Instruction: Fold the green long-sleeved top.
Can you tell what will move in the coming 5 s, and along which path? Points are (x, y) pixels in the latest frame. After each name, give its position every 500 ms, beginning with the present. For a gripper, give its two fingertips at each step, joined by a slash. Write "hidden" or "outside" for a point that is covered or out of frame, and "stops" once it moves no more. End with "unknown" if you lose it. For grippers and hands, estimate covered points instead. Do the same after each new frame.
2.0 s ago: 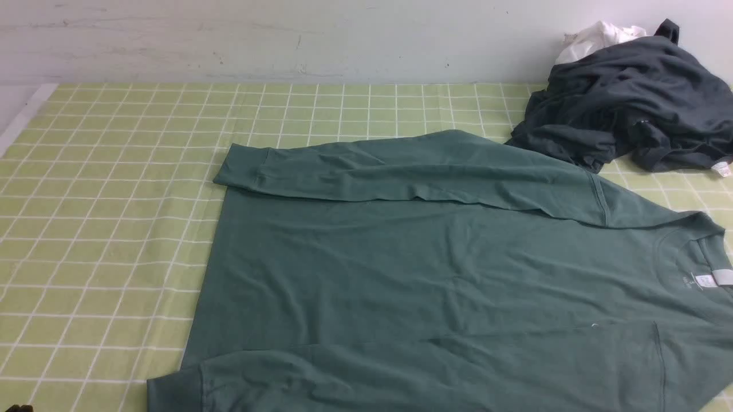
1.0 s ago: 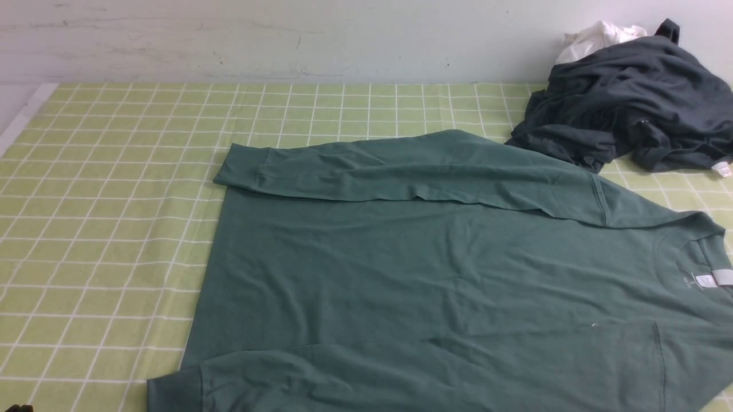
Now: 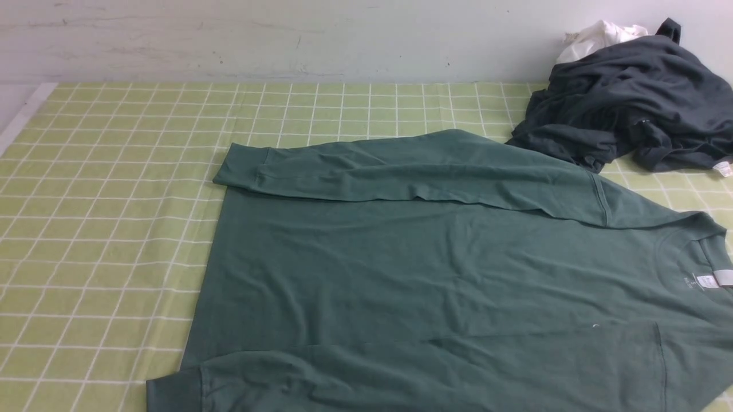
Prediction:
robot's left gripper: outside outside (141, 407)/(147, 407) (136, 387)/(171, 387) (180, 372)/(185, 372) (232, 238)/(232, 238) (158, 399)/(189, 403) (154, 404)/(183, 406) (179, 239)/(180, 239) (225, 206)/(229, 208) (195, 163)/(230, 165)
robot's right gripper: outside outside (634, 336)/(634, 336) (615, 312)/(615, 312) (611, 309)/(611, 309) (612, 306)/(612, 306) (606, 306)/(606, 306) (605, 304)/(605, 304) (604, 304)/(604, 304) (604, 304)/(604, 304) (594, 316)/(594, 316)

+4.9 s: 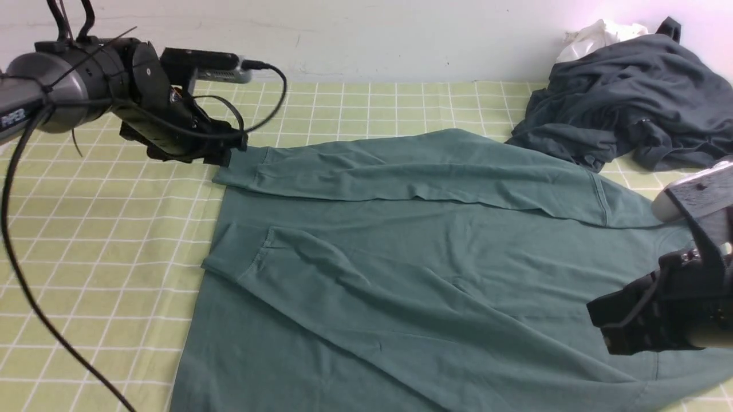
green long-sleeved top: (454, 288) (454, 288) (451, 292) (449, 296) (449, 298) (449, 298) (449, 298) (449, 298) (449, 291) (449, 274) (442, 252)
robot's left gripper: (198, 155)/(228, 158) (222, 173)/(230, 174) (232, 124)/(233, 124) (221, 311)/(222, 311) (166, 332)/(195, 349) outside outside outside outside outside (177, 243)/(178, 244)
robot's right gripper: (597, 312)/(597, 312) (592, 318)/(592, 318) (590, 323)/(590, 323) (587, 333)/(588, 333) (584, 343)/(584, 343) (568, 347)/(568, 346) (559, 336)/(559, 336) (618, 344)/(620, 333) (681, 411)/(675, 378) (665, 391)/(665, 388) (667, 261)/(668, 259)

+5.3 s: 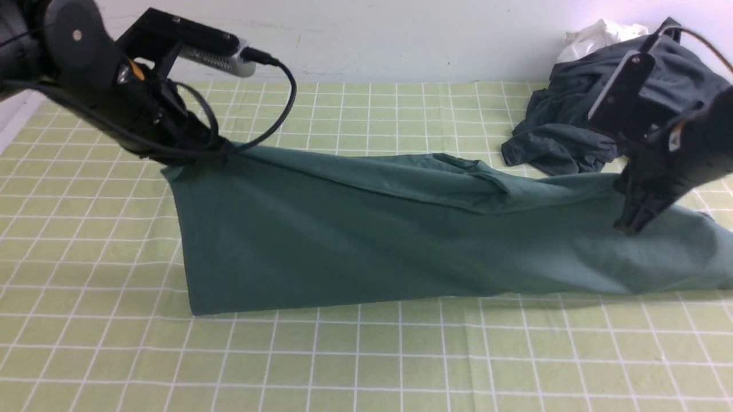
green long-sleeved top: (428, 232) (432, 220) (440, 214) (448, 216) (448, 216) (448, 214) (449, 213) (450, 212) (450, 212) (450, 212) (457, 211)
robot's left gripper: (191, 154)/(192, 154) (234, 125)/(235, 126) (218, 103)/(239, 108) (123, 9)/(123, 9) (44, 222)/(44, 222) (49, 226)/(49, 226) (62, 234)/(63, 234) (65, 230)/(66, 230) (10, 208)/(11, 208) (2, 208)/(3, 208) (3, 208)/(4, 208)
robot's right gripper: (626, 192)/(627, 191) (572, 159)/(574, 157) (581, 115)/(598, 107) (475, 174)/(476, 173) (484, 140)/(484, 140) (562, 66)/(564, 66) (448, 177)/(449, 177) (482, 90)/(484, 90) (637, 86)/(640, 85) (693, 213)/(725, 212) (691, 253)/(731, 254)

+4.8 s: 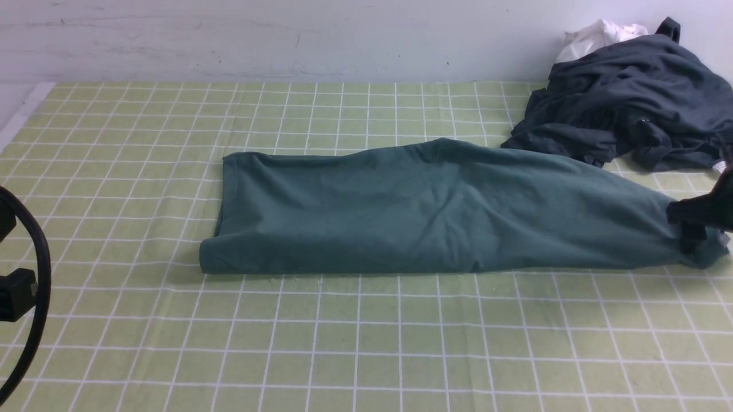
green long-sleeved top: (450, 212) (468, 211) (494, 205) (466, 214) (438, 223) stops
robot's left gripper: (3, 209)/(4, 209) (2, 208)/(3, 208) (2, 207)/(3, 207) (2, 206)/(3, 206) (2, 206)/(3, 206) outside outside outside outside stops
robot's right gripper: (691, 250)/outside (729, 236)/(732, 236) outside (395, 117)/(397, 117) (331, 152)/(355, 151) (317, 220)/(318, 220) outside (679, 31)/(680, 31) (634, 338)/(634, 338) (706, 384)/(706, 384) outside

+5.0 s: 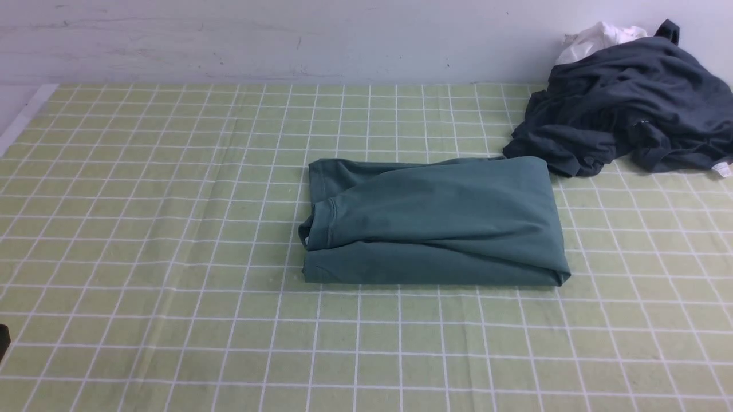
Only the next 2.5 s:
robot's left gripper: outside outside (27, 371)/(27, 371) outside outside outside

